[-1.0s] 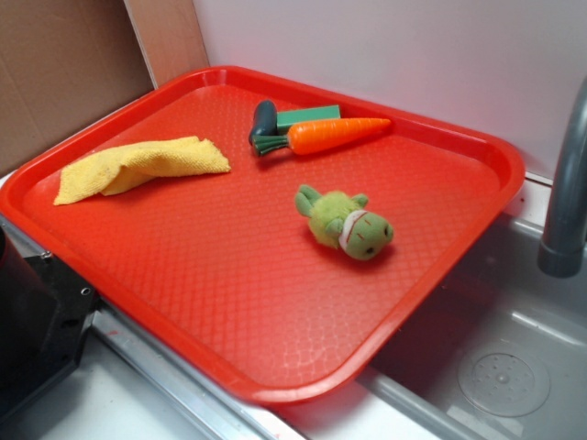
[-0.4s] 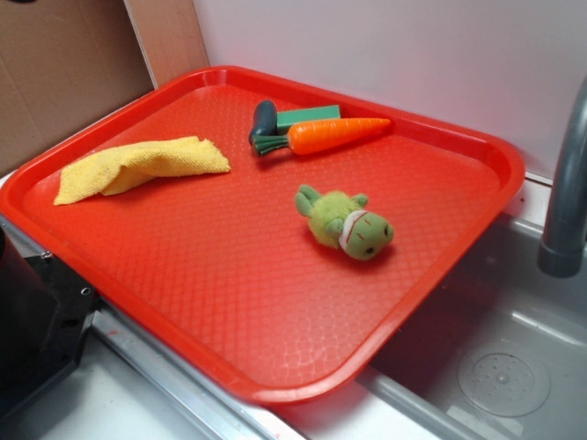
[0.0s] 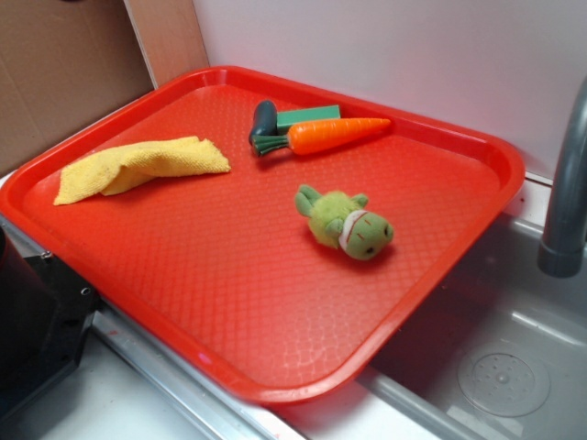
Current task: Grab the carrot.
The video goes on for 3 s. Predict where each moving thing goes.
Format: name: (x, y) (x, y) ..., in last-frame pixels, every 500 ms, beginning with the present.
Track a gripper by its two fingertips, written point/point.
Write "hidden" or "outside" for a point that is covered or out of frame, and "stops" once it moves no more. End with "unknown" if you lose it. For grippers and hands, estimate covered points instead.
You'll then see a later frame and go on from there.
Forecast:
orange toy carrot: (321, 136) (321, 136) (321, 136) (321, 136) (321, 137) (311, 133) (258, 92)
robot's right gripper: outside/(97, 3) (194, 46)/(233, 58) (290, 93)/(328, 112) (326, 131)/(359, 158) (328, 141)/(356, 166) (333, 153)/(355, 175) (284, 124)/(311, 141)

